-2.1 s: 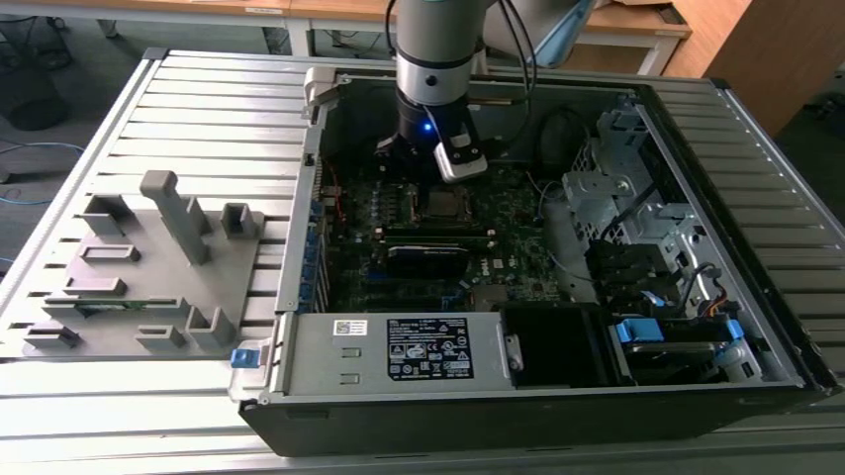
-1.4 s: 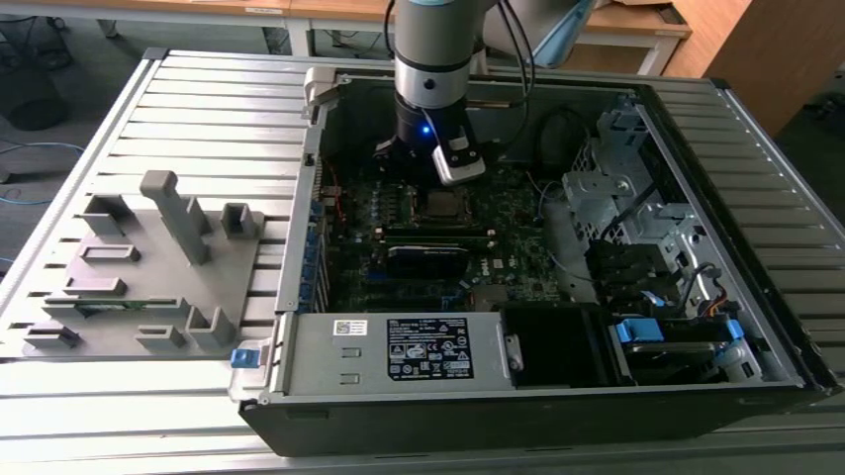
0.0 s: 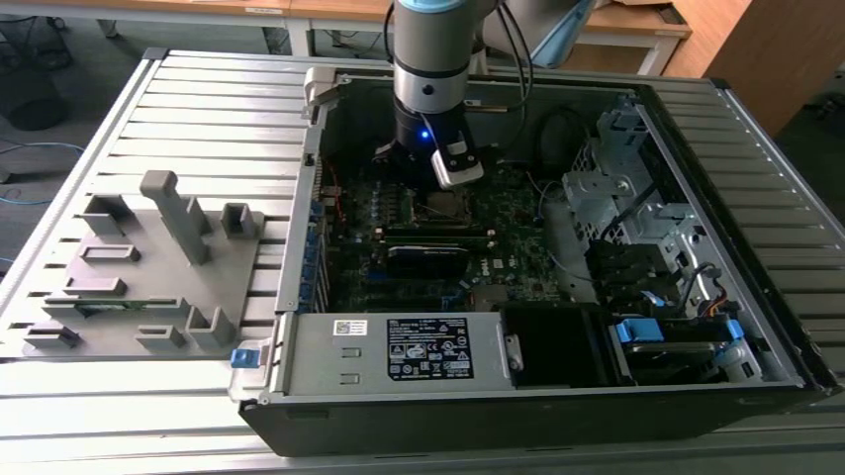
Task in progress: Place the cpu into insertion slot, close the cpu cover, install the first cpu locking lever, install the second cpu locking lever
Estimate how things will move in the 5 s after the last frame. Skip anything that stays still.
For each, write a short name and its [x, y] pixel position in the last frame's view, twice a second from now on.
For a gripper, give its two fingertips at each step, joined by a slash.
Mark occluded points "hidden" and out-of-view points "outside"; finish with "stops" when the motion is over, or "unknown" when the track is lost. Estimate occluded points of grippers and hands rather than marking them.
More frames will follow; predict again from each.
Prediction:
gripper: [427, 207]/[427, 207] [427, 207]/[427, 207] [428, 206]/[427, 206] [428, 203]/[427, 203] [428, 200]/[427, 200] [428, 199]/[428, 199] [434, 199]/[433, 199] [443, 199]/[443, 199] [447, 198]/[447, 198] stops

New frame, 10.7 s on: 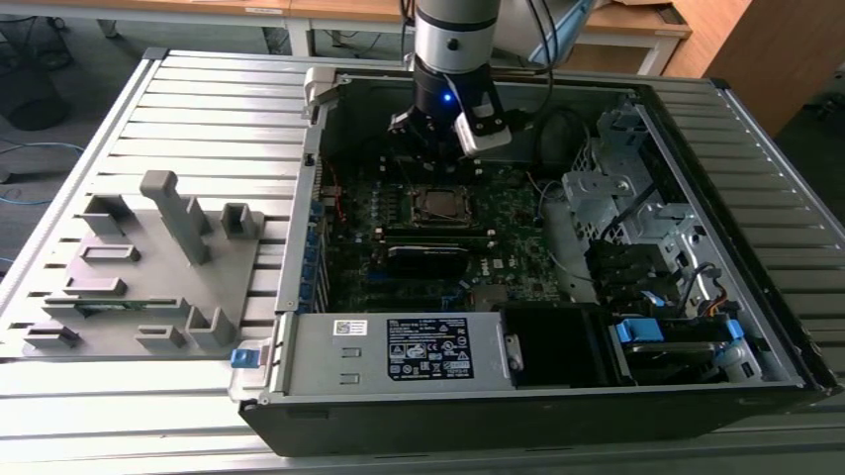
gripper: [442, 183]/[442, 183] [443, 183]/[442, 183] [442, 183]/[442, 183] [442, 183]/[442, 183] [436, 183]/[436, 183] [426, 184]/[425, 184] [418, 184]/[417, 184] [413, 184]/[413, 184] [408, 184]/[407, 184] [407, 181]/[407, 181] [404, 178]/[403, 178]

